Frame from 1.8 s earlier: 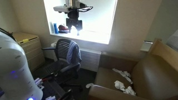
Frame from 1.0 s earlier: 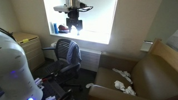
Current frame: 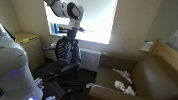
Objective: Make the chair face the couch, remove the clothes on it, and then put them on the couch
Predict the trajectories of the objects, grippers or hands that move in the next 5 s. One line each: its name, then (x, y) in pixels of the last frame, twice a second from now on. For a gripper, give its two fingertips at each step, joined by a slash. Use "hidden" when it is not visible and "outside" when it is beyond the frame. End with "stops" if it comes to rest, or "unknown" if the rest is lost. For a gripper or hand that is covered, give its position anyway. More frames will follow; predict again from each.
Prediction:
gripper: (72, 51)/(64, 48) (65, 58)/(59, 55) (61, 61)/(56, 59) (63, 64)/(58, 62) (64, 67)/(58, 65) (64, 67)/(59, 65) (67, 70)/(62, 68) (69, 71)/(64, 69) (68, 71)/(65, 70) (74, 66)/(70, 66) (78, 61)/(74, 62)

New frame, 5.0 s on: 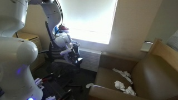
black office chair: (62, 66) (64, 67) (68, 68) (72, 68) stops
light blue shirt: (72, 53) (75, 53) (79, 53) (84, 54) stops
dark garment: (61, 70) (65, 72) (68, 72) (70, 73) stops
gripper: (78, 61)/(74, 62) (85, 60)/(82, 62) (88, 65)/(85, 67) (76, 61)/(76, 61) (76, 58)/(75, 58) (73, 59)/(69, 59) (69, 58)/(64, 58) (63, 55)/(57, 52) (60, 58)/(54, 55) (60, 56)/(54, 53) (59, 56)/(53, 54)

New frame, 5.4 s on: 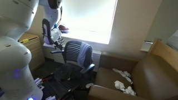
light blue shirt: (85, 55) (85, 55) (85, 55) (85, 55) (85, 55) (84, 54) (83, 54) (80, 54) (75, 53) (72, 53) (69, 53)
dark garment: (70, 73) (70, 73) (70, 73) (70, 73) (70, 73) (71, 73) (72, 75) stops
gripper: (61, 50)/(55, 49) (60, 50)/(55, 48) (61, 53)/(57, 49) (58, 54)/(54, 50) (58, 55)/(55, 53) (56, 56)/(53, 54) (55, 60)/(51, 59) (52, 66)/(47, 65) (51, 71)/(45, 70) (58, 71)/(53, 70) (69, 67)/(63, 66)

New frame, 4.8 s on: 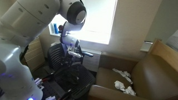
light blue shirt: (69, 53) (69, 53) (69, 53) (69, 53) (69, 53) (69, 53) (69, 53) (70, 52) (74, 49) (87, 44) (102, 44)
gripper: (67, 68)/(62, 67) (69, 64)/(62, 62) (67, 61)/(61, 58) (69, 62)/(63, 59) (71, 66)/(65, 64) (74, 66)/(67, 65) (73, 60)/(67, 60) (75, 54)/(71, 54) (81, 51)/(80, 51) (93, 32)/(93, 32) (108, 12)/(108, 12)

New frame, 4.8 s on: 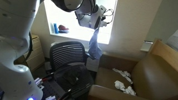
light blue shirt: (95, 44) (113, 44) (125, 46) (115, 77) (115, 79) stops
gripper: (101, 20)/(101, 20) (122, 4)/(122, 5) (138, 2)/(135, 3) outside/(141, 1) (147, 0)/(137, 3) (125, 12)/(115, 10) (108, 25)/(100, 21) (105, 28)/(98, 25) (95, 37)/(88, 34) (89, 45)/(81, 42) (84, 50)/(77, 47)

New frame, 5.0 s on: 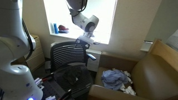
dark garment: (72, 76) (72, 76) (72, 76) (72, 76) (72, 76) (72, 76) (72, 76) (72, 76) (73, 76) (76, 74) (87, 66)
gripper: (84, 50)/(77, 47) (74, 62)/(66, 60) (79, 61)/(72, 62) (78, 63)/(71, 64) (74, 68)/(67, 70) (77, 68)/(71, 71) (77, 70)/(71, 73) (76, 74)/(71, 76) (76, 74)/(74, 74) (80, 71)/(79, 71) (90, 58)/(89, 58)

